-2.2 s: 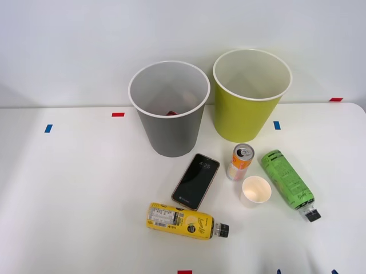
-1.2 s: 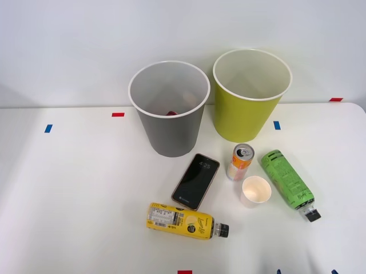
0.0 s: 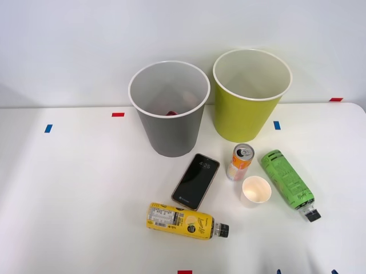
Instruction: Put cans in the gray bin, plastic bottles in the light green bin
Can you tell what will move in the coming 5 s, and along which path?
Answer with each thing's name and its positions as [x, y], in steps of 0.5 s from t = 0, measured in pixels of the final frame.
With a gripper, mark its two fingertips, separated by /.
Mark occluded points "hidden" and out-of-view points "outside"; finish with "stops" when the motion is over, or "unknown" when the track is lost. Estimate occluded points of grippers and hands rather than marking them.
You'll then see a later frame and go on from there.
gripper with blue fingers: [278, 270]/[333, 270] [278, 270]/[333, 270] [278, 270]/[333, 270] [278, 270]/[333, 270] [278, 270]/[333, 270] [278, 270]/[333, 270] [278, 270]/[333, 270] [281, 263]/[336, 263] [289, 244]/[345, 242] [296, 224]/[354, 221] [301, 194]/[351, 187]

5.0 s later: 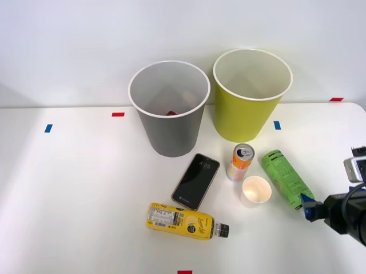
green plastic bottle: [290, 184] [290, 184] [290, 184] [290, 184] [290, 184] [290, 184] [290, 184] [291, 184] [292, 183] [303, 173] [316, 162]
gripper with blue fingers: [301, 194]/[351, 187] [291, 172]/[335, 163] [286, 173]/[324, 160] [280, 172]/[316, 157] [271, 172]/[306, 157] [264, 169]/[299, 155] [260, 171]/[295, 157] [263, 171]/[294, 158] [269, 170]/[293, 160] [276, 161]/[302, 149] [284, 152]/[312, 136]

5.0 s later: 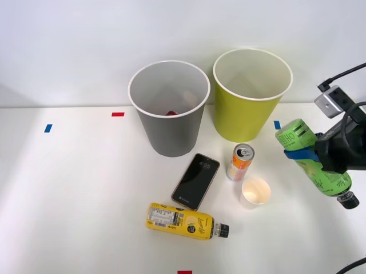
green plastic bottle: [316, 162] [291, 106] [281, 54] [269, 30] [257, 27] [243, 57] [236, 93] [234, 97] [233, 96] [233, 95] [236, 95]
gripper with blue fingers: [284, 152]/[312, 136] [267, 92]/[299, 82] [262, 33]/[295, 28] [254, 5]/[284, 1] [242, 6]/[273, 3] [236, 19]/[271, 15] [256, 70]/[301, 60] [297, 121]/[346, 112] [323, 156]/[365, 153] [333, 186]/[365, 186] [331, 199]/[365, 201]

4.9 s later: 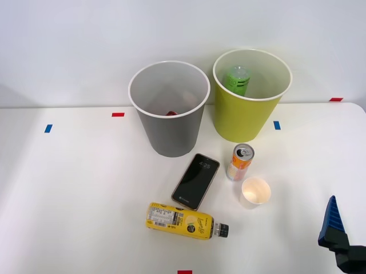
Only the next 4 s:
gripper with blue fingers: [333, 196]/[365, 197] [317, 219]/[365, 221] [295, 253]/[352, 254] outside outside outside outside outside outside

